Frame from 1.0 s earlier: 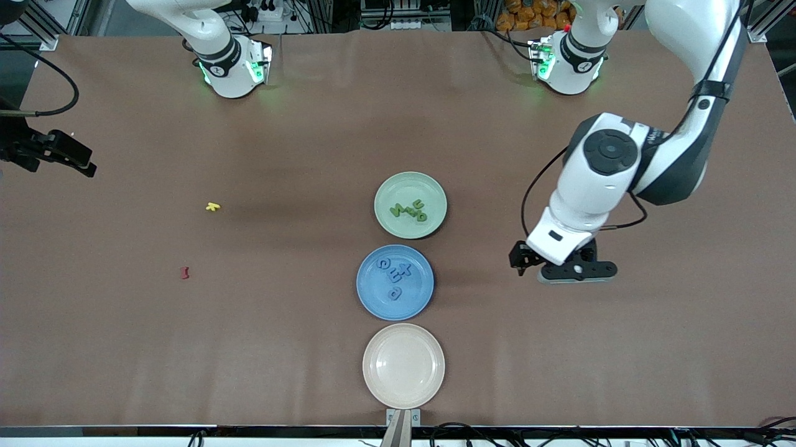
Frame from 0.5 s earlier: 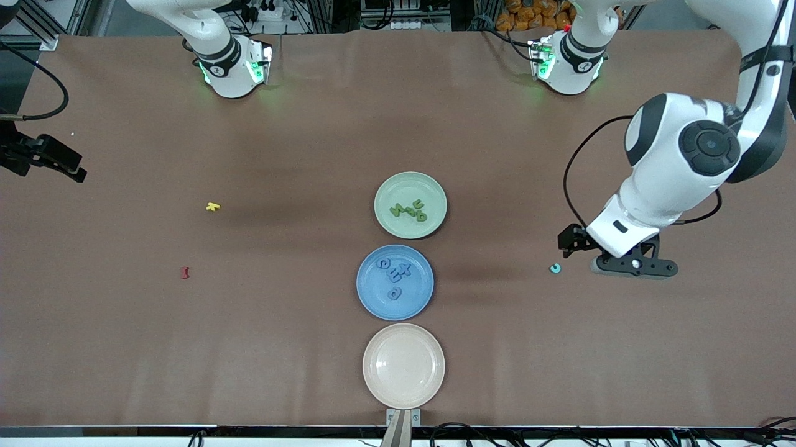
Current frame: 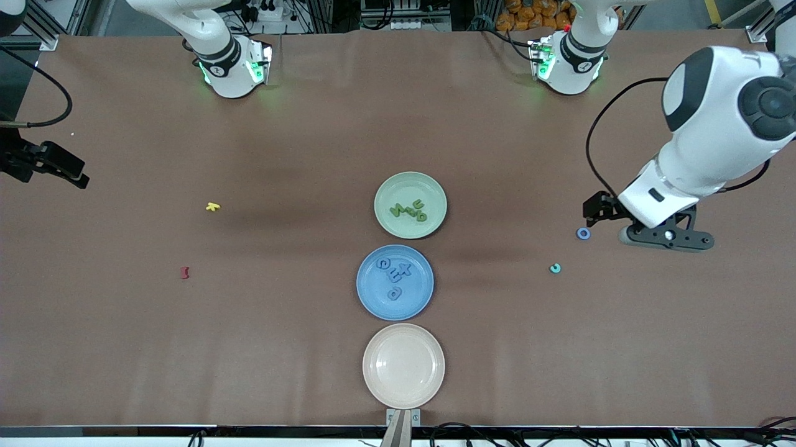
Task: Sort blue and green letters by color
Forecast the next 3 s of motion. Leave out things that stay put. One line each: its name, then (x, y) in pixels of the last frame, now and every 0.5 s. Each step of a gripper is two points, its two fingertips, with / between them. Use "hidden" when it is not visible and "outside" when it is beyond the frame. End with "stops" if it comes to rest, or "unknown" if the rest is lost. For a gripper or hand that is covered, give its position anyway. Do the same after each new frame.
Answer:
robot's left gripper: (588, 226)/(634, 231) (618, 198)/(668, 203) (625, 165)/(677, 169) (636, 149)/(690, 154) (643, 147)/(697, 150) (639, 149)/(692, 152) (645, 151)/(698, 151)

